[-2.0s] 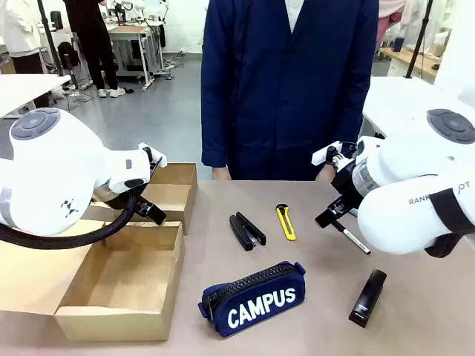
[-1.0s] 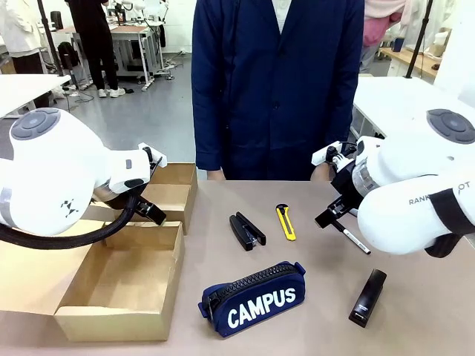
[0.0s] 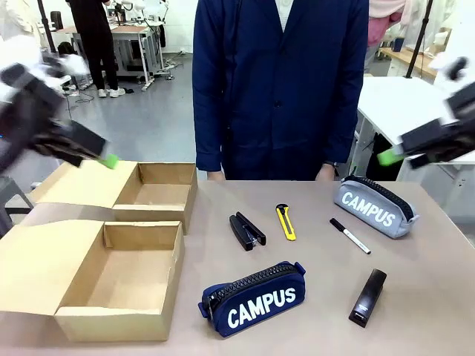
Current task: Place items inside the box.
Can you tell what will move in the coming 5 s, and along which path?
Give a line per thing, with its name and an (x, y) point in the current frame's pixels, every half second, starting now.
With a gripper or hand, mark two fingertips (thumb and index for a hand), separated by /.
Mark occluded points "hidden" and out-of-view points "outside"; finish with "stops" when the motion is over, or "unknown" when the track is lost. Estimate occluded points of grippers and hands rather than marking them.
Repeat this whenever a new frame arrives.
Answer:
gray CAMPUS pencil case: (376, 207) (376, 207) (376, 207) (376, 207) (376, 207) (376, 208) (327, 177) (242, 154) (160, 156) (147, 185) (151, 191)
hand on the left: (224, 187)/(219, 199) (227, 187)/(221, 199) (227, 187)/(221, 199) (226, 187)/(220, 199) (224, 187)/(219, 199) (224, 186)/(219, 198) (263, 146)/(262, 158) (246, 132)/(237, 147) (181, 138)/(160, 135) (157, 170)/(134, 168) (161, 183)/(134, 191)
hand on the right: (315, 183)/(320, 194) (315, 183)/(320, 194) (314, 183)/(319, 194) (328, 170)/(333, 184) (347, 154)/(350, 171) (369, 191)/(395, 201) (331, 166)/(360, 173) (248, 136)/(262, 147) (200, 120)/(191, 136) (289, 178)/(298, 184) (296, 182)/(301, 192)
robot's left gripper: (116, 164)/(85, 161) outside outside outside stops
robot's right gripper: (410, 167)/(384, 160) outside outside outside outside outside/(469, 234) outside/(469, 238) (419, 297)/(363, 264) (409, 304)/(358, 271) (405, 312)/(356, 285) (390, 309)/(349, 282)

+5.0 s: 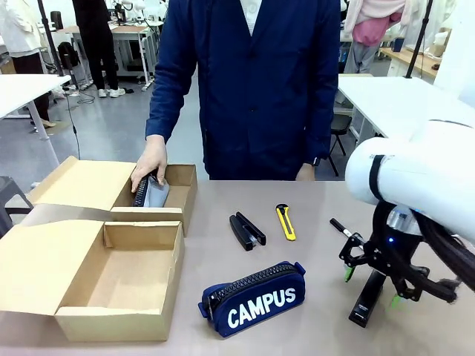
black stapler: (368, 298) (368, 298) (368, 298) (365, 295) (376, 285) (409, 287) (442, 289) (338, 283) (131, 274) (77, 263) (86, 265)
white marker with black cap: (350, 236) (350, 236) (350, 236) (350, 236) (350, 236) (350, 236) (350, 236) (350, 236) (350, 236) (351, 232) (331, 202)
hand on the left: (161, 183)/(134, 191) (197, 165)/(184, 175) (229, 165)/(227, 174) (206, 182)/(200, 193) (205, 185)/(199, 195) (208, 185)/(202, 196) (212, 185)/(206, 196) (221, 185)/(215, 197) outside outside outside
hand on the right: (296, 182)/(301, 192) (293, 182)/(298, 193) (290, 182)/(296, 193) (295, 181)/(301, 191) (298, 182)/(304, 192) (299, 182)/(305, 192) (300, 182)/(306, 192) (296, 166)/(297, 180) (323, 197)/(343, 219) (334, 226)/(352, 239) (325, 198)/(334, 207)
robot's right gripper: (390, 309)/(349, 282) (385, 312)/(345, 286) (368, 310)/(359, 304) (369, 309)/(354, 299) (378, 300)/(362, 289) (447, 285)/(427, 273) (462, 302)/(446, 291) (378, 287)/(367, 277) (134, 277)/(110, 265) (82, 265)/(57, 256) (81, 269)/(57, 259)

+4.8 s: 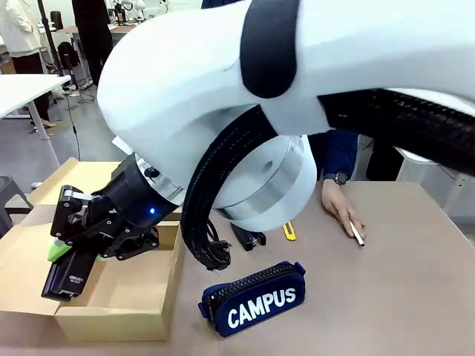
black stapler: (73, 263) (104, 268) (115, 266) (125, 265) (127, 263) (143, 280) (151, 290) stops
white marker with black cap: (353, 227) (300, 164) hidden hidden hidden (171, 199) (171, 199) hidden (171, 199) stops
hand on the right: (343, 224)/(353, 236) (299, 158)/(307, 165) (298, 169)/(304, 176) (296, 180)/(302, 188) (301, 183)/(307, 193) (304, 183)/(310, 194) (301, 183)/(307, 193) (295, 182)/(301, 192) outside outside outside
robot's right gripper: (77, 265)/(51, 255) (108, 271)/(87, 262) (125, 274)/(106, 265) (138, 273)/(119, 268) (134, 268)/(115, 265) (153, 266)/(114, 257) (159, 266)/(114, 254) (152, 254)/(105, 232) (172, 189)/(143, 142) (194, 193)/(174, 144) (194, 193)/(174, 144)

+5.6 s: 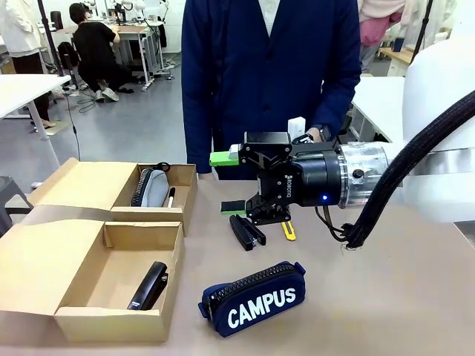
yellow utility knife: (286, 222) (286, 222) (293, 197) (270, 162) (214, 162) (187, 193) (181, 200) stops
hand on the left: (215, 186)/(209, 197) (224, 183)/(219, 195) (249, 168)/(243, 177) (259, 156)/(265, 167) (217, 156)/(216, 169) (189, 178)/(178, 189) (217, 178)/(209, 186) outside outside (215, 177)/(210, 186) (237, 176)/(234, 184)
hand on the right: (295, 151)/(289, 167) (276, 220)/(292, 233) (294, 193)/(304, 205) (276, 161)/(276, 173) (287, 164)/(288, 171) (306, 178)/(311, 187) (298, 181)/(304, 191) (294, 181)/(300, 191) (295, 181)/(301, 191) (297, 182)/(303, 191) (304, 182)/(310, 191)
robot's right gripper: (219, 209)/(209, 162) (282, 174)/(282, 120) (458, 171)/outside outside outside outside outside (419, 203)/(433, 168) (412, 215)/(424, 186) (365, 200)/(386, 204) (360, 218)/(405, 243)

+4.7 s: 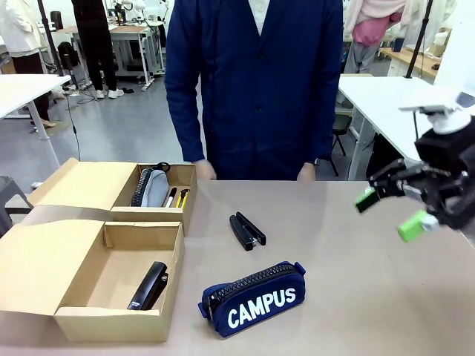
black stapler: (247, 231) (247, 231) (218, 208) (190, 186) (177, 181) (176, 188) (175, 195) stops
hand on the left: (215, 177)/(210, 186) (252, 175)/(249, 183) (226, 175)/(219, 183) (201, 175)/(189, 183) (199, 175)/(187, 183) (214, 176)/(205, 181) (229, 176)/(223, 180) outside outside outside outside
hand on the right: (298, 182)/(304, 191) (309, 182)/(315, 191) (307, 182)/(313, 191) (306, 182)/(312, 191) outside outside outside outside outside outside outside
robot's right gripper: (356, 205)/(393, 225) (358, 230)/(405, 262) (382, 209)/(396, 231) outside (465, 185)/outside (325, 220)/(337, 257) (298, 229)/(309, 269) (267, 261)/(281, 300) (259, 267)/(271, 303) (255, 276)/(266, 312) (256, 295)/(258, 300)

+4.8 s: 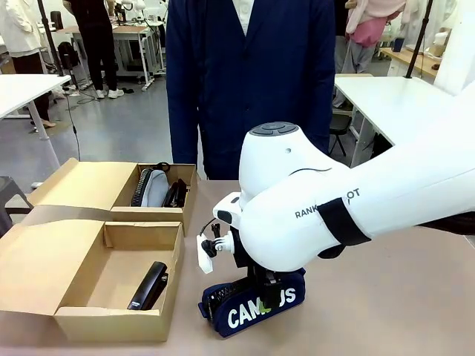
navy CAMPUS pencil case: (254, 299) (255, 298) (255, 298) (268, 272) (281, 253) (281, 254) (246, 272) (179, 270) (111, 267) (95, 239) (108, 248)
cardboard box with hinged lid: (123, 194) (123, 194) (123, 194) (141, 189) (154, 187) (154, 189) (154, 193) (154, 195) (154, 197) hidden hidden
hand on the left: outside outside (131, 139)/(128, 154) (138, 124)/(134, 148) (171, 127)/(152, 144) (192, 133)/(163, 146) (191, 147)/(170, 154) outside outside outside outside
hand on the right: outside outside (95, 179)/(87, 201) (120, 172)/(107, 190) (166, 165)/(163, 182) (171, 160)/(174, 179) (175, 170)/(183, 195) (181, 189)/(186, 208) (187, 208)/(190, 222) outside outside
robot's right gripper: (254, 284)/(261, 307) (255, 288)/(260, 307) (258, 297)/(259, 300) (262, 286)/(262, 289) (281, 253)/(280, 255) (279, 255)/(278, 257) (244, 274)/(242, 276) (134, 275)/(130, 276) (110, 265)/(106, 264) (103, 233)/(100, 232) (117, 240)/(114, 239)

